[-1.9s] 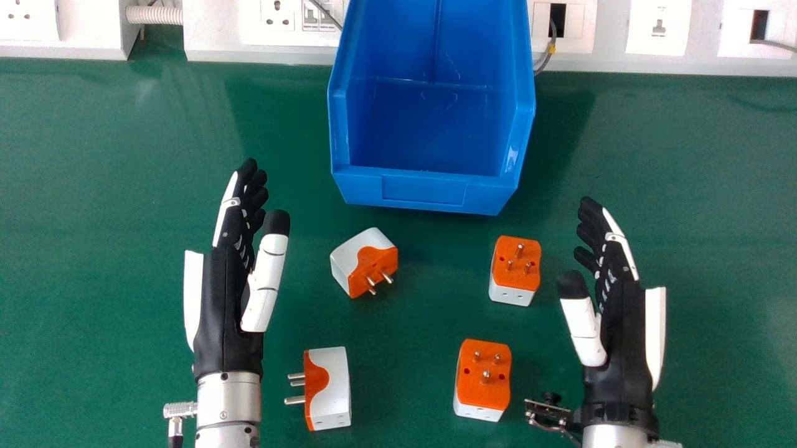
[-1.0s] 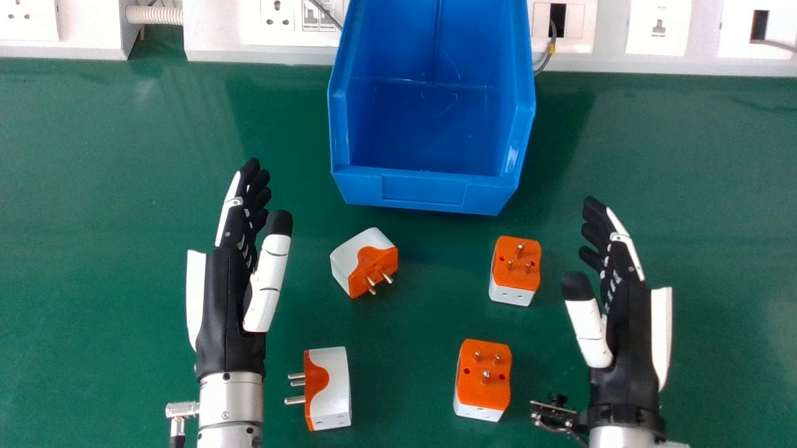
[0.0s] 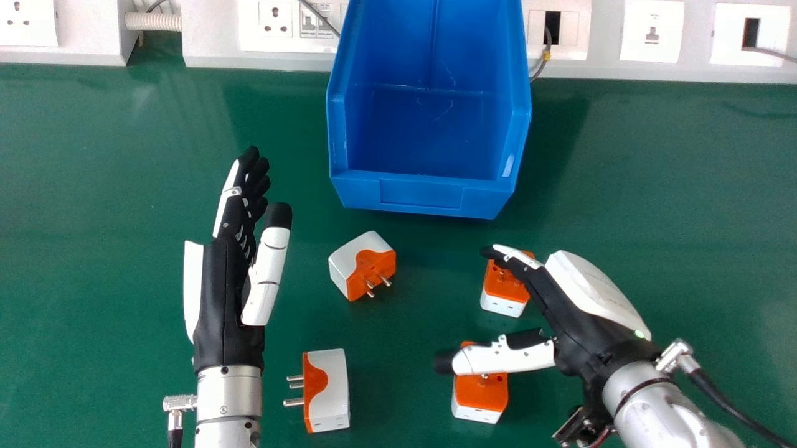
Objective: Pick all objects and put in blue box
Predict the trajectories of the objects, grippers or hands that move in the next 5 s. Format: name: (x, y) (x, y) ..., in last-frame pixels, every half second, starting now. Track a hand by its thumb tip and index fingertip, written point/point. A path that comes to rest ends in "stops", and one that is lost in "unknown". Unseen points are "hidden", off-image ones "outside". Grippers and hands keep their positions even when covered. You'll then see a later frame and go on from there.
right robot hand: (440, 363)/(486, 251) (456, 394)/(487, 261) (463, 406)/(487, 266) (459, 391)/(492, 237) (461, 405)/(487, 255) (464, 428)/(479, 287) (467, 443)/(471, 311) (466, 433)/(467, 306) (466, 422)/(462, 301) (467, 416)/(463, 306) (468, 413)/(466, 317)

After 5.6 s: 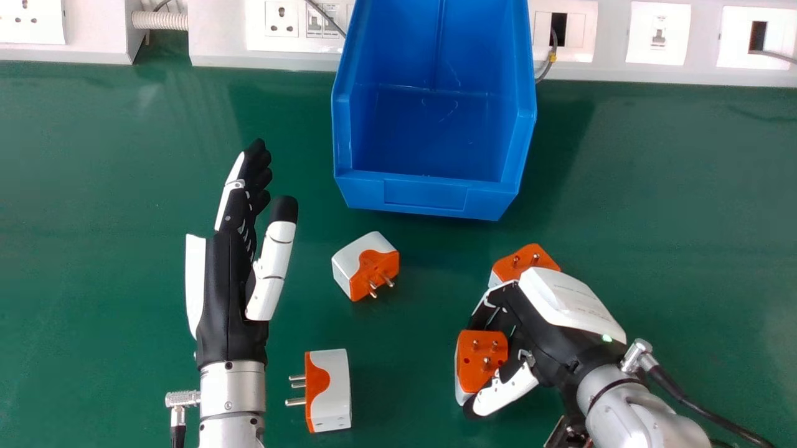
orange and white plug adapter: (481, 368) (477, 381) (461, 314) (471, 265) (459, 124) (477, 39) (483, 27) (477, 54) (438, 116) (406, 138) (396, 139)
left robot hand: (286, 200)/(258, 143) (284, 199)/(257, 143) (290, 195)/(261, 139) (288, 195)/(259, 141) (289, 191)/(259, 138) (293, 184)/(262, 131) (296, 179)/(265, 126) (297, 176)/(268, 124) (298, 173)/(270, 121) (297, 172)/(266, 120) (304, 182)/(275, 127)
right robot hand: (470, 409)/(471, 331) (466, 426)/(464, 343) (445, 365)/(455, 270) (446, 314)/(472, 221) (433, 179)/(454, 73) (460, 89)/(476, 15) (481, 66)/(482, 2) (491, 80)/(473, 5) (490, 89)/(460, 2) (466, 63)/(500, 0) (494, 119)/(653, 0)

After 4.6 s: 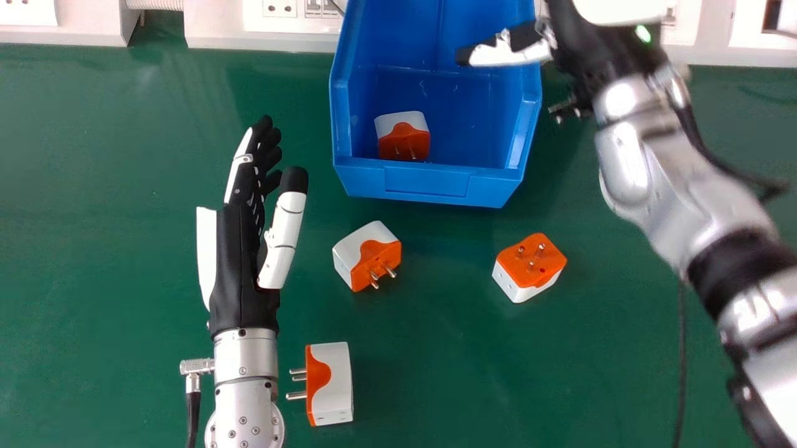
orange and white plug adapter: (527, 268) (522, 268) (522, 268) (522, 268) (522, 268) (521, 268) (518, 270) (514, 273) (509, 276) (504, 278) (497, 284)
left robot hand: (296, 172)/(265, 119) (306, 184)/(278, 129) (305, 185)/(277, 129) (302, 185)/(276, 129) (301, 185)/(275, 130) (303, 188)/(278, 131) (296, 187)/(271, 131) stops
right robot hand: (461, 56)/(511, 0) (502, 134)/(689, 0) (488, 214)/(613, 101) (474, 277)/(564, 186) (467, 299)/(556, 210) (453, 303)/(539, 209) (457, 307)/(526, 213) (474, 322)/(515, 227) (474, 324)/(509, 231) (469, 324)/(505, 232) (463, 322)/(496, 236)

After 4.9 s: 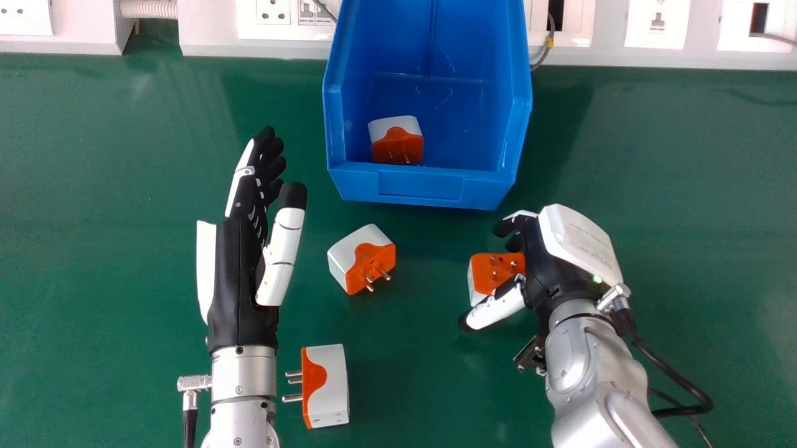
orange and white plug adapter: (499, 281) (487, 296) (486, 299) (487, 292) (493, 231) (477, 135) (461, 39) (457, 46) (476, 62) (450, 100) (451, 91)
right robot hand: (463, 322)/(497, 231) (463, 320)/(491, 255) (457, 320)/(486, 261) (456, 314)/(487, 254) (457, 258)/(492, 190) (446, 169)/(479, 104) (434, 81)/(467, 17) (445, 80)/(447, 10) (470, 94)/(455, 24) (468, 92)/(448, 5) (432, 69)/(443, 0)

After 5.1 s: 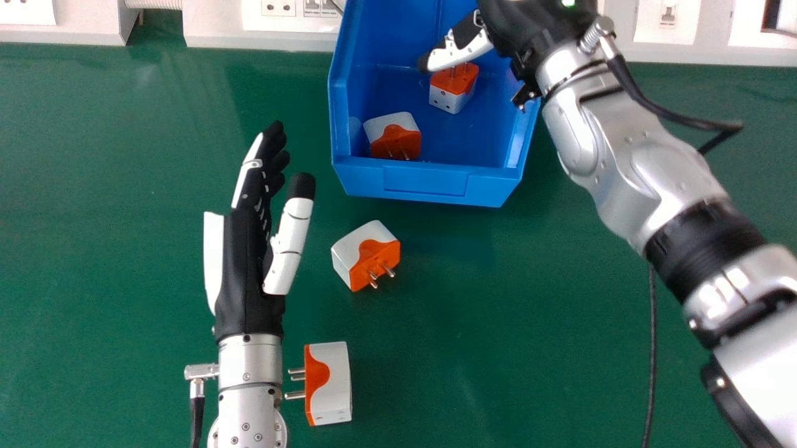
orange and white plug adapter: (364, 261) (364, 261) (364, 261) (364, 261) (364, 261) (364, 261) (364, 261) (361, 265) (357, 272) (346, 290) (338, 306)
left robot hand: (304, 178)/(276, 126) (300, 180)/(273, 126) (299, 184)/(272, 129) (298, 187)/(271, 132) (296, 190)/(270, 134) (295, 190)/(269, 134) (294, 190)/(267, 134) (295, 192)/(268, 135) (299, 194)/(272, 137) stops
right robot hand: (423, 63)/(442, 0) (387, 146)/(513, 0) (381, 208)/(471, 68) (376, 270)/(429, 137) (370, 332)/(387, 205) (352, 323)/(380, 203) (330, 327)/(358, 207) (321, 332)/(345, 215) (321, 333)/(342, 224) (323, 335)/(329, 234) (324, 332)/(323, 246)

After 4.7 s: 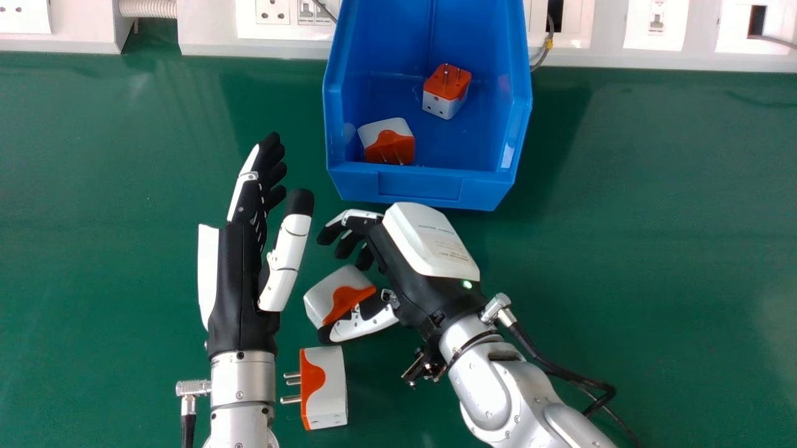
orange and white plug adapter: (341, 299) (336, 311) (337, 310) (337, 310) (337, 310) (336, 311) (336, 309) (339, 301) (358, 303) (362, 304) (364, 307)
right robot hand: (324, 336)/(323, 239) (324, 330)/(324, 250) (326, 322)/(327, 254) (328, 315)/(331, 249) (330, 307)/(334, 245) (339, 321)/(334, 258) (347, 345)/(329, 267) (348, 362)/(321, 249) (352, 388)/(313, 269) (351, 392)/(308, 271) (348, 390)/(318, 286)

